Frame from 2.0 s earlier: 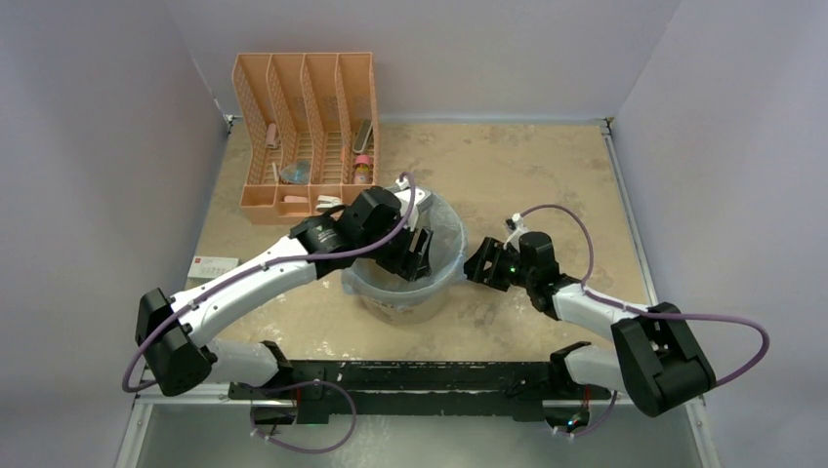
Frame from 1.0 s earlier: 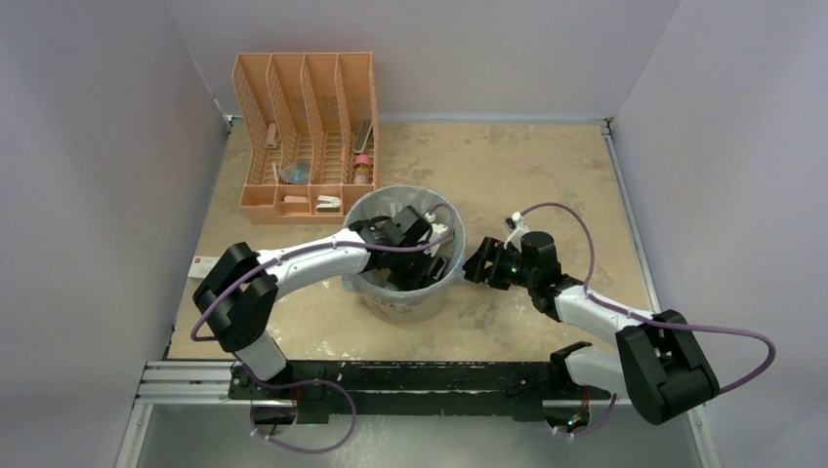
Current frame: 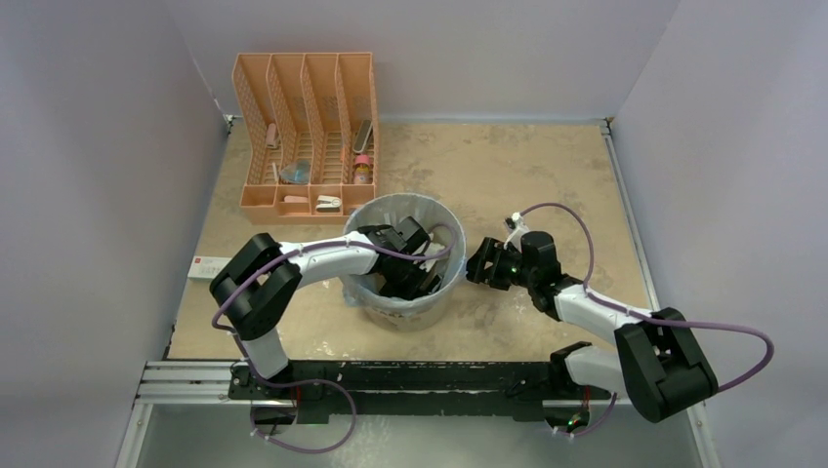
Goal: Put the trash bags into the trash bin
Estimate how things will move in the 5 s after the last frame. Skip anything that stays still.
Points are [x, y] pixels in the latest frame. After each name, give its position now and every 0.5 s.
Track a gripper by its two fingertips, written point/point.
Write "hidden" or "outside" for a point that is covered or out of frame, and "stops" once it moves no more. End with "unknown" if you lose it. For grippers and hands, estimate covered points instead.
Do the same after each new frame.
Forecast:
beige trash bin: [405, 261] [408, 264] [408, 264] [405, 263] [404, 262] [406, 262] [402, 264] [387, 269] [391, 266] [417, 248] [417, 248]
translucent blue trash bag: [405, 253] [408, 256] [408, 257] [405, 257] [404, 257] [406, 256] [402, 258] [386, 264] [390, 260] [417, 237] [417, 237]
robot's left gripper: [406, 310]/[427, 323] [411, 312]/[431, 324] [415, 298]/[436, 314] [420, 266]/[442, 286] [368, 206]/[404, 224] [302, 241]/[346, 243] [297, 244]/[341, 240] [300, 240]/[342, 238] [279, 253]/[321, 239] [288, 274]/[326, 257] [302, 275]/[336, 255]
robot's right gripper: [455, 270]/[473, 275] [455, 269]/[474, 274] [456, 269]/[473, 274] [456, 268]/[473, 273] [460, 258]/[481, 261] [480, 201]/[506, 200] [390, 242]/[403, 234] [380, 256]/[392, 247] [389, 225]/[402, 220] [424, 206]/[438, 202] [396, 219]/[411, 211]

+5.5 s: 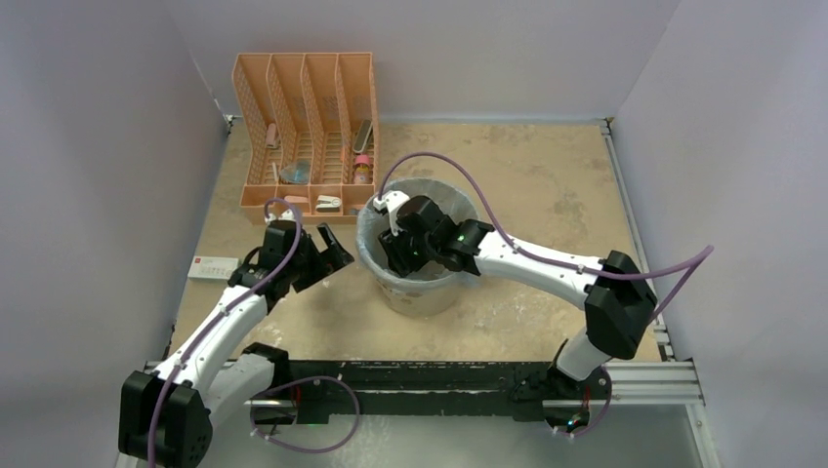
robot's left gripper: [320, 275]/[351, 258] [316, 275]/[346, 258] [317, 282]/[347, 265] [324, 283]/[354, 267] [324, 283]/[353, 267] [317, 285]/[347, 268] [316, 283]/[346, 266] [315, 282]/[345, 265] [313, 276]/[343, 260] [316, 276]/[347, 261] [281, 265]/[314, 242]
robot's right gripper: [391, 266]/[402, 256] [394, 288]/[401, 275] [398, 250]/[410, 242] [399, 277]/[410, 269] [402, 290]/[412, 280] [397, 284]/[408, 274] [388, 239]/[405, 225] [483, 221]/[516, 223] [484, 241]/[511, 254] [461, 260]/[489, 269] [490, 234]/[522, 249]

